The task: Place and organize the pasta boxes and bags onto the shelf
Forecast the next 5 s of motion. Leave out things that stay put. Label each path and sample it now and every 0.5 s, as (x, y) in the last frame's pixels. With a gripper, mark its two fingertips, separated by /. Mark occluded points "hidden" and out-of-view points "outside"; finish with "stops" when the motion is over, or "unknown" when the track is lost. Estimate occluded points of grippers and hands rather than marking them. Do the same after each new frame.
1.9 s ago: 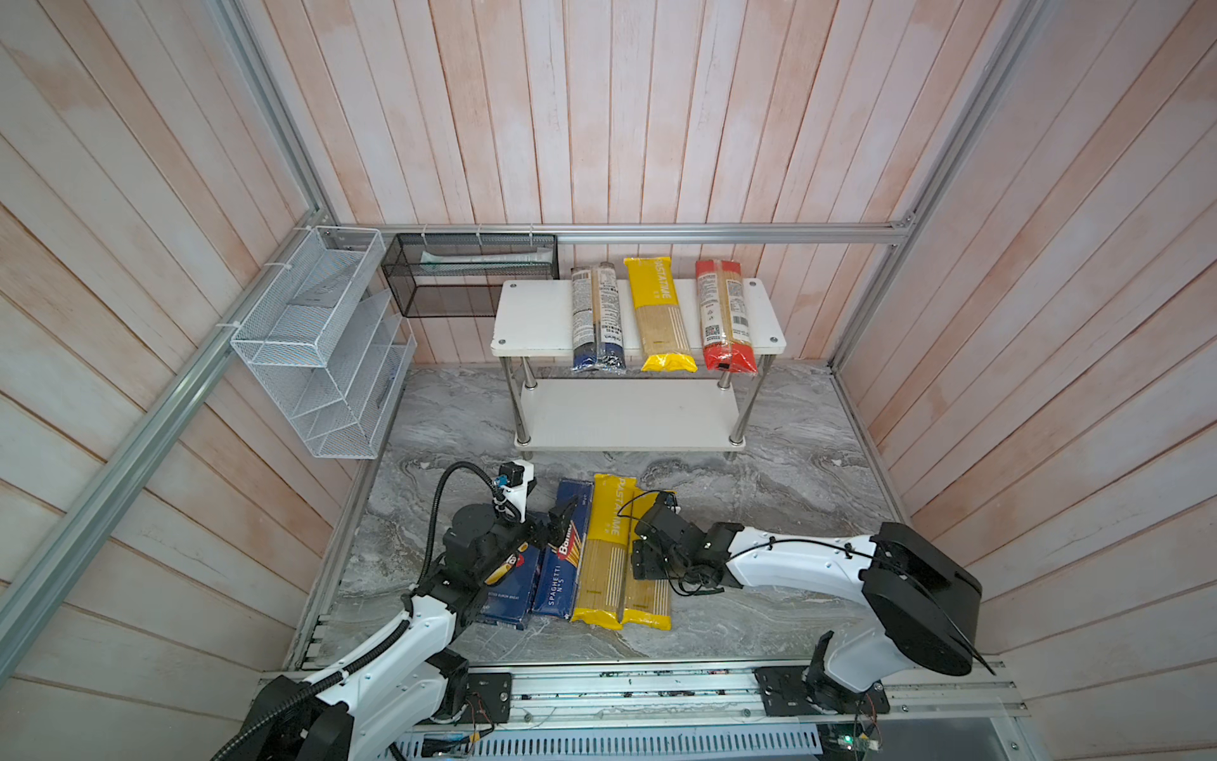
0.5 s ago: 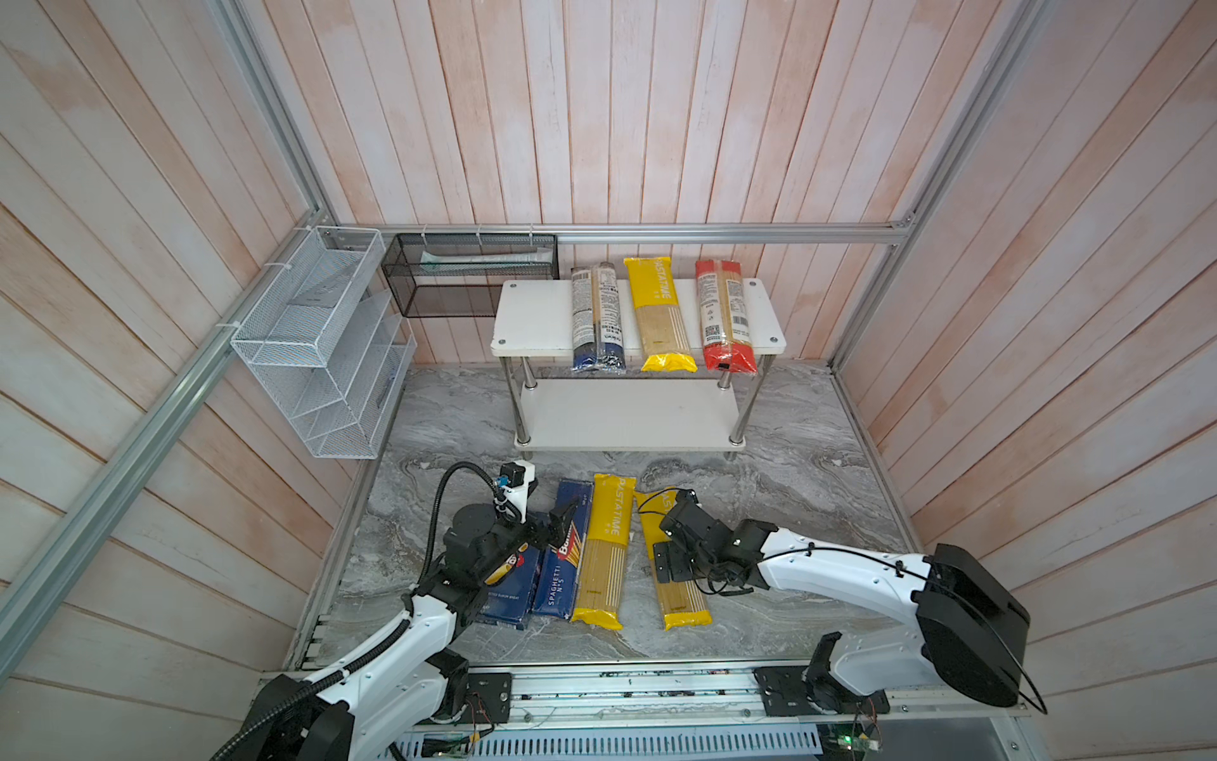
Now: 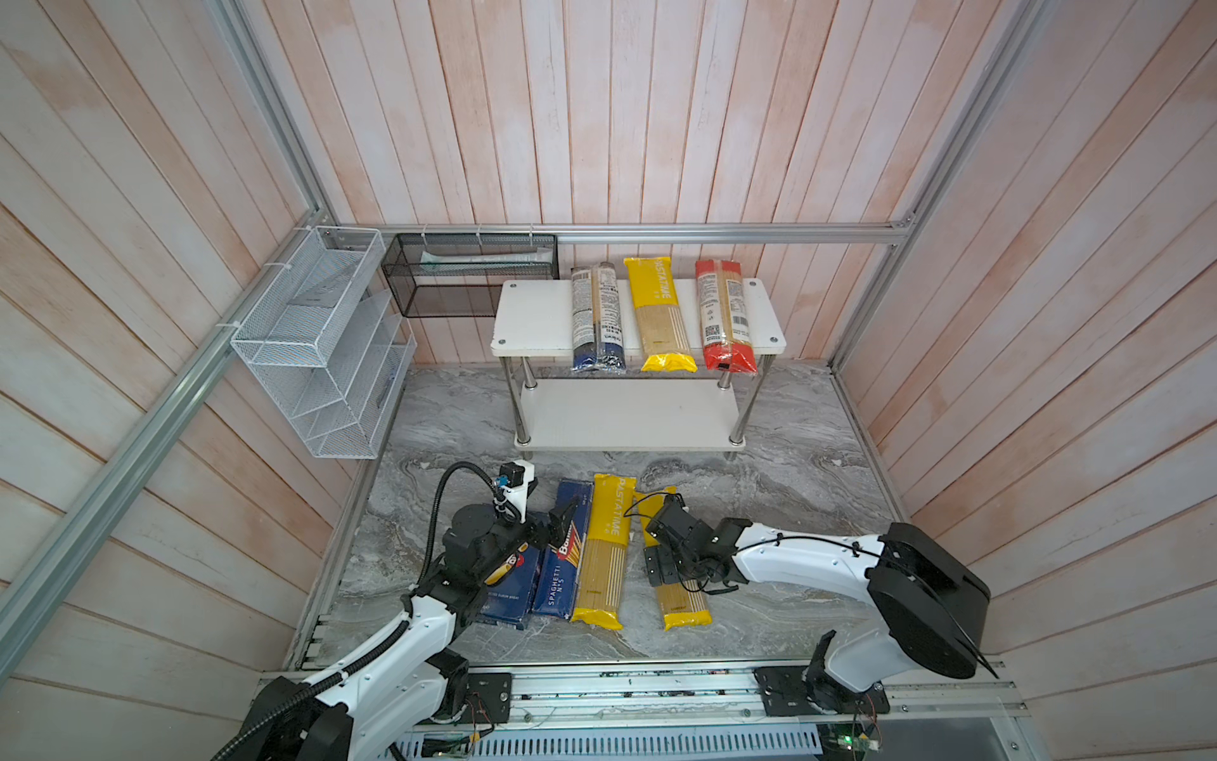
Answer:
yellow spaghetti bag: (671, 557) (671, 557) (671, 557) (671, 557) (671, 557) (670, 557) (659, 545) (626, 511) (589, 478) (547, 440) (508, 391)
robot's left gripper: (538, 480)/(577, 499) (538, 481)/(578, 499) (538, 481)/(578, 499) (538, 481)/(578, 499) (533, 478)/(573, 494) (506, 477)/(549, 482) (475, 487)/(520, 485) stops
robot's right gripper: (652, 565)/(696, 557) (646, 561)/(691, 553) (644, 556)/(687, 548) (651, 554)/(683, 549) (651, 552)/(671, 550) (652, 555)/(664, 553) (648, 540)/(660, 538) (615, 499)/(626, 495) (571, 477)/(582, 472) (532, 438)/(544, 432) (486, 383)/(499, 378)

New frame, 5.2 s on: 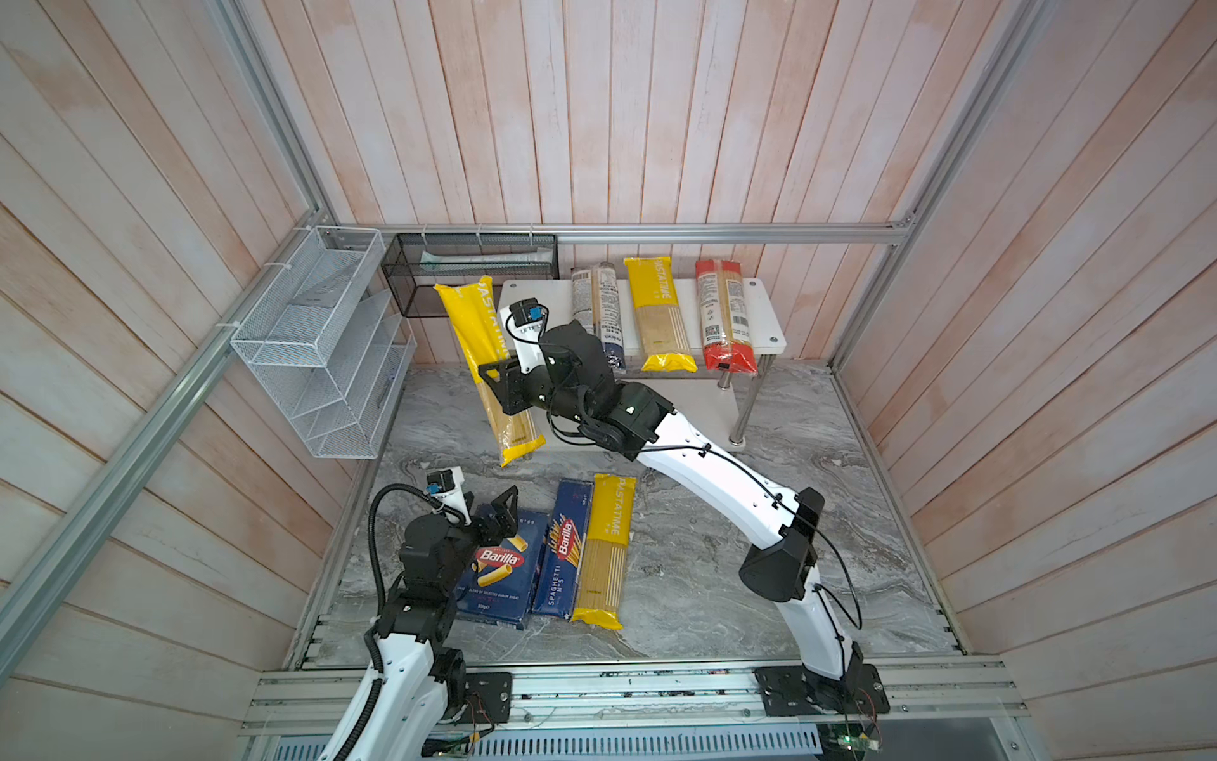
yellow spaghetti bag: (493, 371) (505, 354) (518, 337) (532, 320) (546, 304) (546, 301) (542, 311) (532, 337) stops
robot's right gripper: (477, 370)/(491, 365) (488, 355)/(502, 351) (500, 331)/(513, 329) (517, 317)/(529, 317) (532, 300)/(544, 301) (532, 295)/(544, 298) (528, 292)/(548, 297) (537, 265)/(559, 273) (531, 281)/(555, 281) (520, 441)/(538, 418) (534, 466)/(550, 439)

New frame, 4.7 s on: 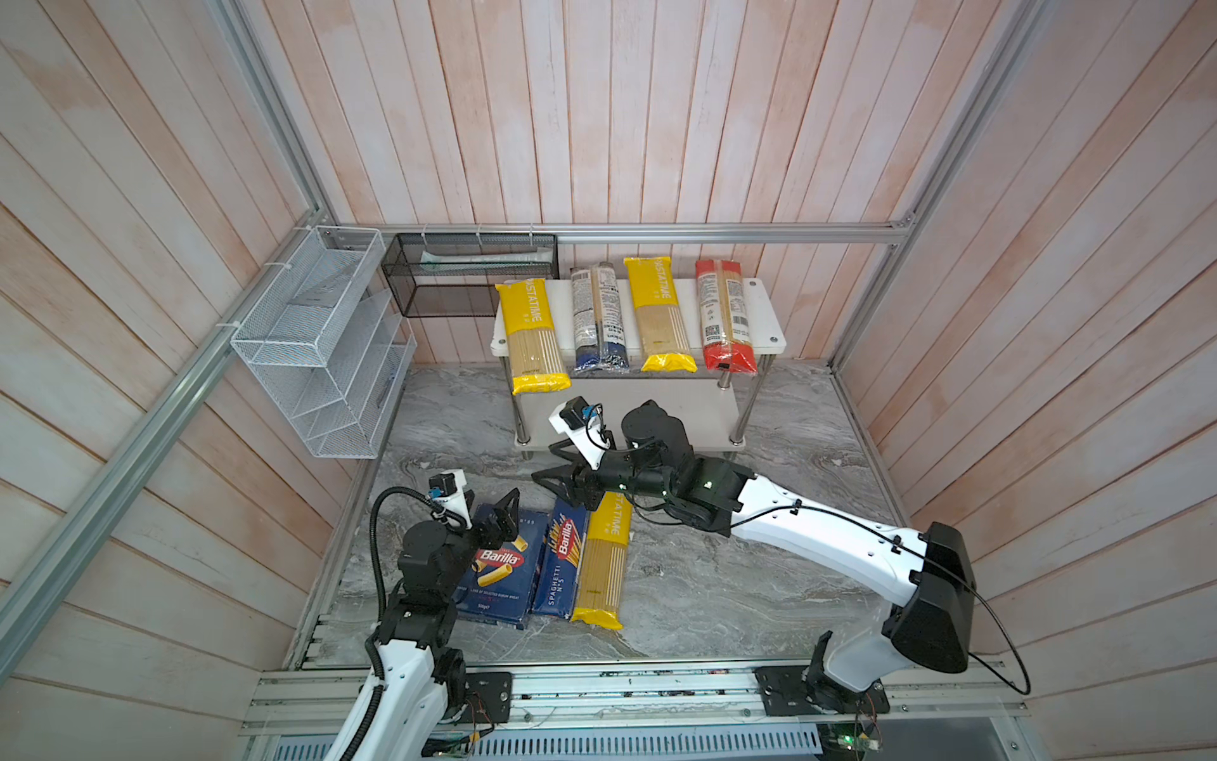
robot's left gripper: (473, 492)/(517, 492) (473, 493)/(516, 492) (473, 493)/(516, 492) (473, 494)/(516, 493) (471, 494)/(515, 492) (471, 494)/(515, 492) (471, 493)/(514, 491) (468, 491)/(513, 490) (502, 480)/(543, 490) (511, 496)/(552, 509) (509, 496)/(550, 508)
robot's right gripper: (532, 477)/(548, 453) (530, 458)/(546, 430) (514, 443)/(530, 414) (495, 433)/(511, 404) (474, 425)/(489, 395) (452, 407)/(465, 379) (455, 445)/(467, 414) (573, 485)/(594, 461) (642, 523)/(670, 513) (643, 544)/(675, 540) (631, 545)/(663, 542)

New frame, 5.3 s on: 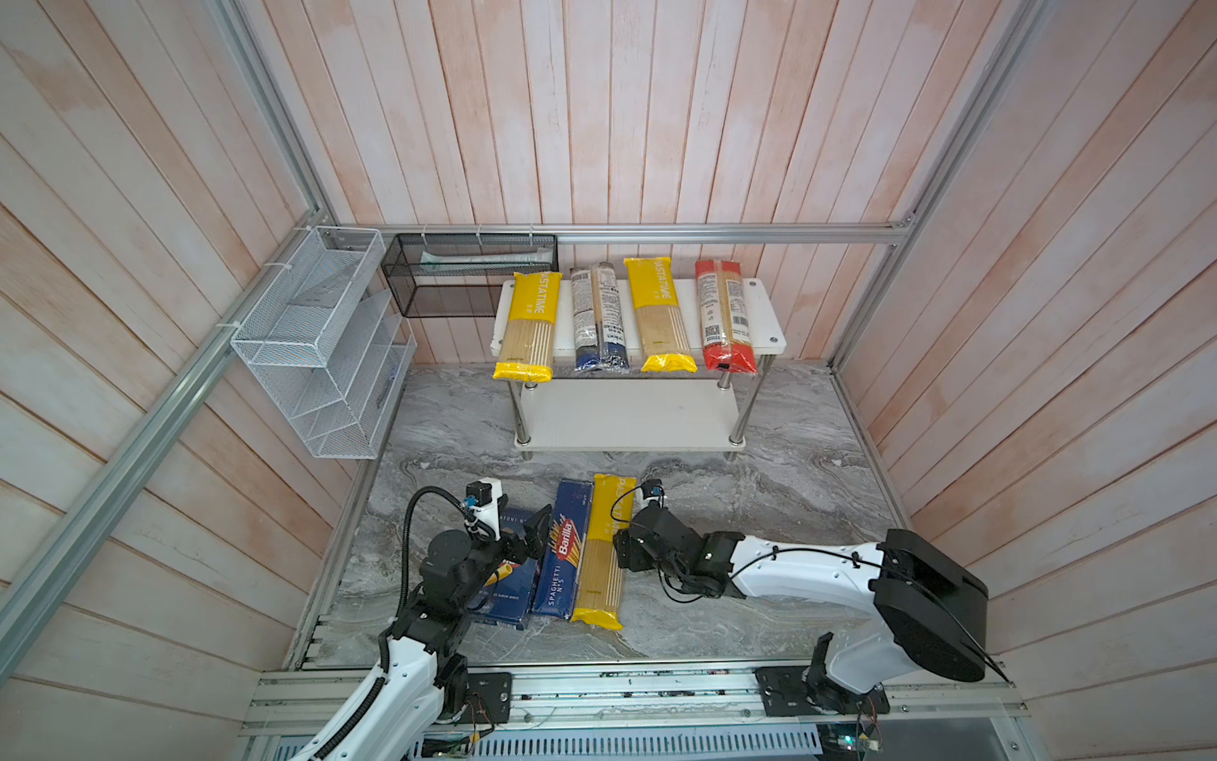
yellow spaghetti bag: (605, 552) (605, 552) (605, 552) (605, 552) (605, 552) (605, 552) (605, 552) (627, 548) (636, 546) stops
robot's right gripper: (615, 538)/(648, 534) (607, 546)/(641, 540) (609, 551)/(644, 543) (639, 547)/(675, 543) (616, 541)/(657, 539) (588, 551)/(629, 547) (586, 552)/(628, 546) (616, 553)/(659, 549) stops

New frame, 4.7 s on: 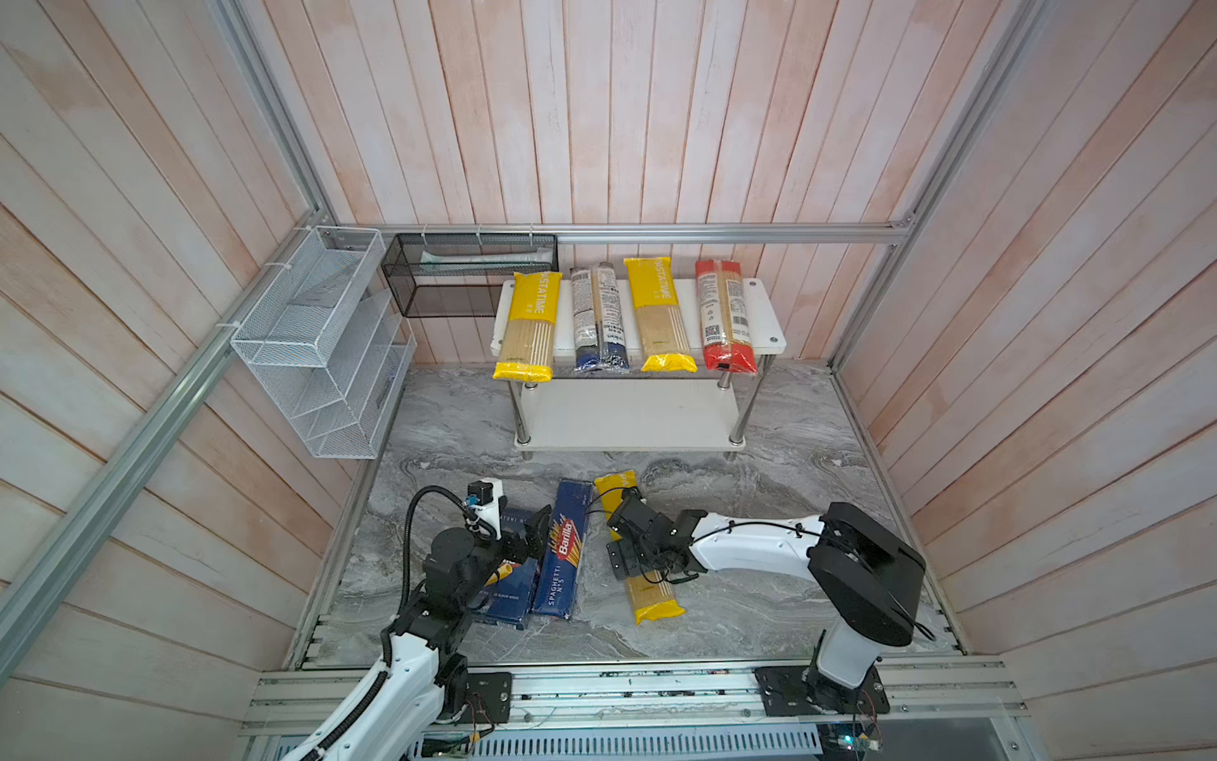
yellow spaghetti bag: (637, 546) (637, 546) (641, 546) (643, 546) (658, 540) (672, 533) (686, 526) (699, 513) (707, 491) (710, 470) (711, 454)
robot's right gripper: (615, 559)/(657, 545) (619, 554)/(653, 543) (630, 550)/(649, 545) (634, 548)/(646, 545) (645, 548)/(654, 546) (665, 533)/(674, 532) (680, 525)/(690, 525) (693, 512)/(702, 512) (699, 490)/(709, 490) (701, 469)/(710, 468) (703, 455)/(713, 455)

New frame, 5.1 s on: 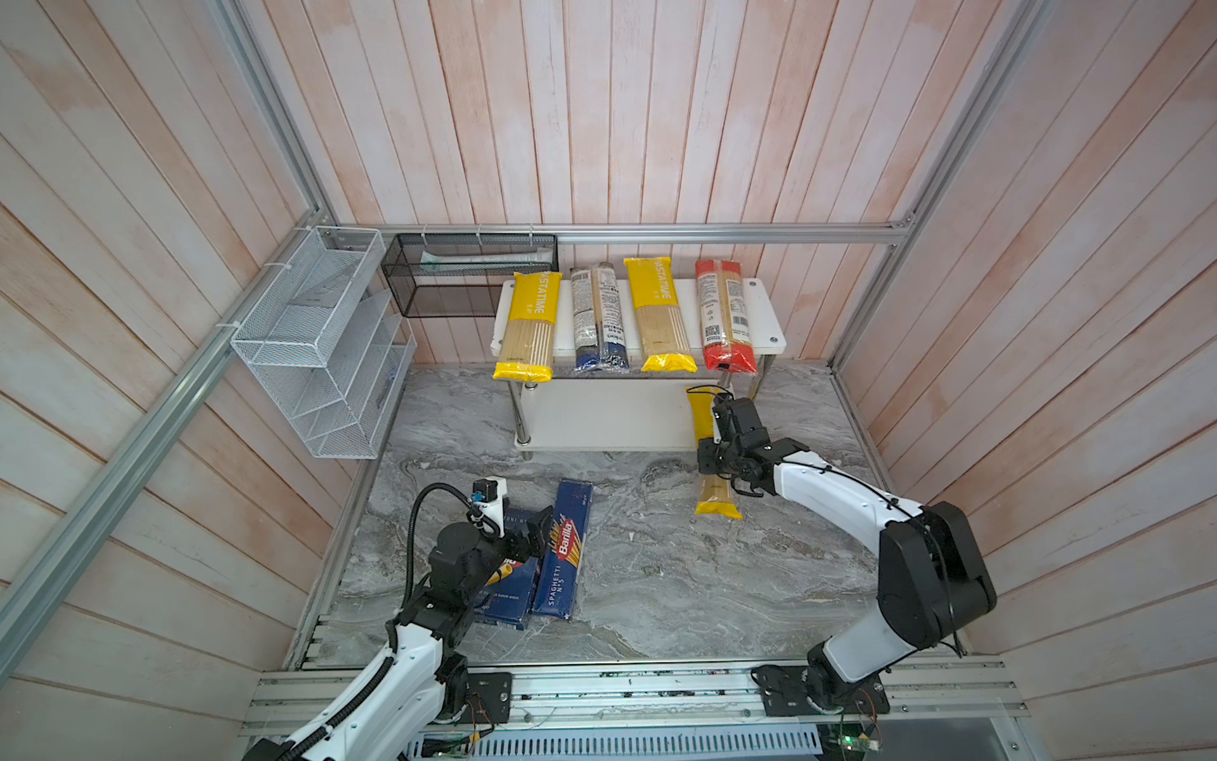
yellow spaghetti bag: (711, 451) (711, 443) (709, 430) stops
robot's right gripper: (704, 452)/(713, 451) (707, 443)/(716, 443) (705, 430)/(713, 430) (700, 423)/(715, 423) (695, 423)/(719, 423) (717, 455)/(743, 459) (700, 492)/(723, 495) (690, 484)/(711, 488) (689, 478)/(710, 482) (688, 466)/(710, 471) (697, 484)/(720, 488)

